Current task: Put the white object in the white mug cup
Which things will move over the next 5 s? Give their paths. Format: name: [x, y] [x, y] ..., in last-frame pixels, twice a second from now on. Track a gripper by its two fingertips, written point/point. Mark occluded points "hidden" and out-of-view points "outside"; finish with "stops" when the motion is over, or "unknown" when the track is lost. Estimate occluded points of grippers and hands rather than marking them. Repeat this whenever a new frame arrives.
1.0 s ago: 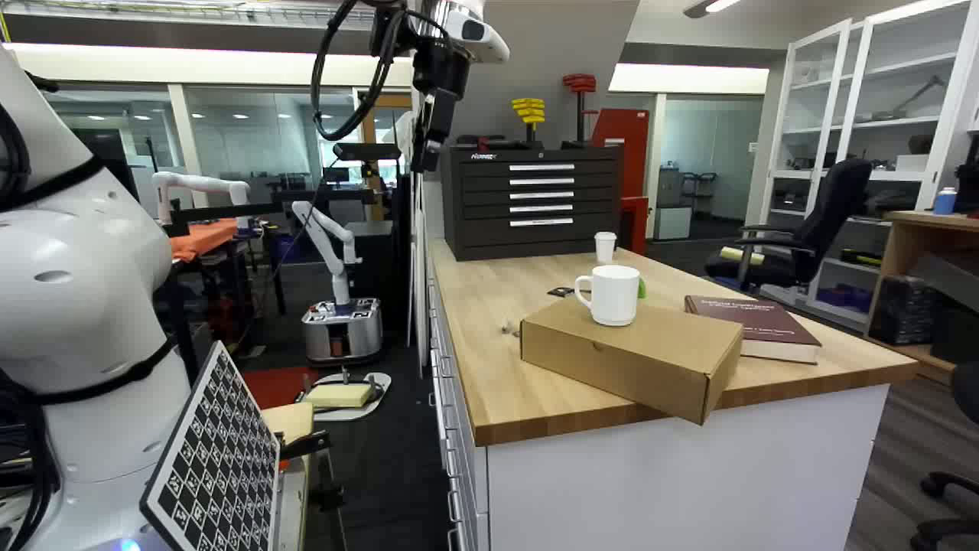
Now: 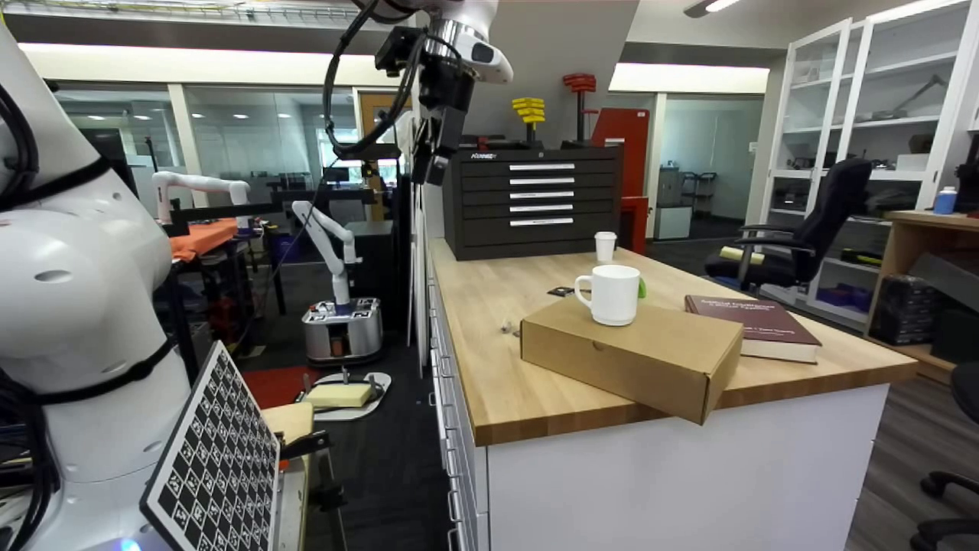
gripper: [435, 184]/[419, 183] [446, 216]/[425, 211] [462, 250]/[438, 243] [468, 259]/[440, 250] [469, 270]/[437, 258] [478, 280]/[444, 269] [480, 280]/[445, 269] [518, 297]/[481, 292] [526, 311]/[490, 305] [524, 310]/[489, 302] [516, 312]/[497, 307]

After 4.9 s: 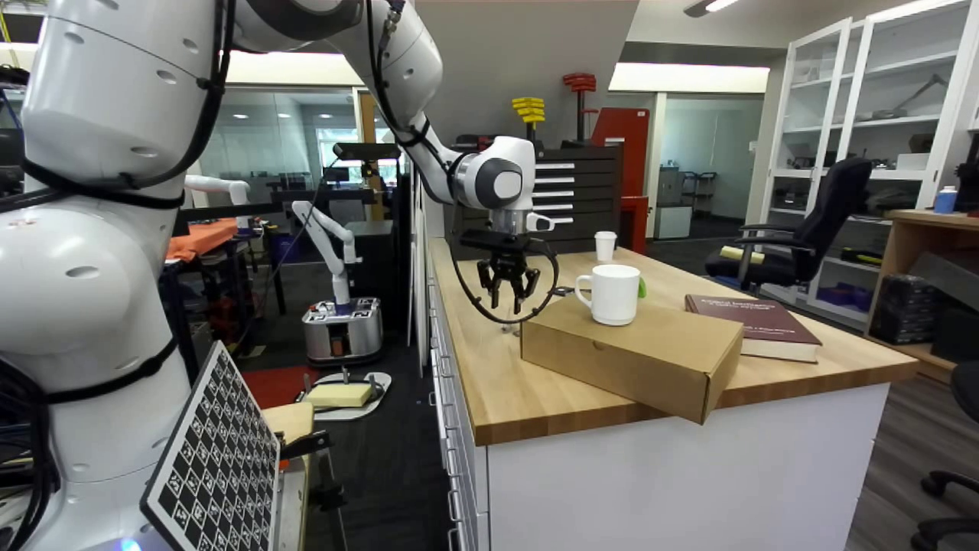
small white packet: [511, 326] [509, 325] [519, 315] [544, 295] [583, 269] [616, 248] [637, 236] [640, 240] [631, 252] [622, 264] [623, 272]
gripper: [517, 312]/[496, 307] [509, 311]/[505, 310] [512, 307]/[510, 307] [543, 279]/[542, 279] [582, 257]/[581, 257] [613, 233]/[612, 234] [635, 225]/[634, 225] [637, 222]/[636, 223] [624, 239]/[624, 239] [617, 255]/[616, 256] [614, 259]/[610, 261]

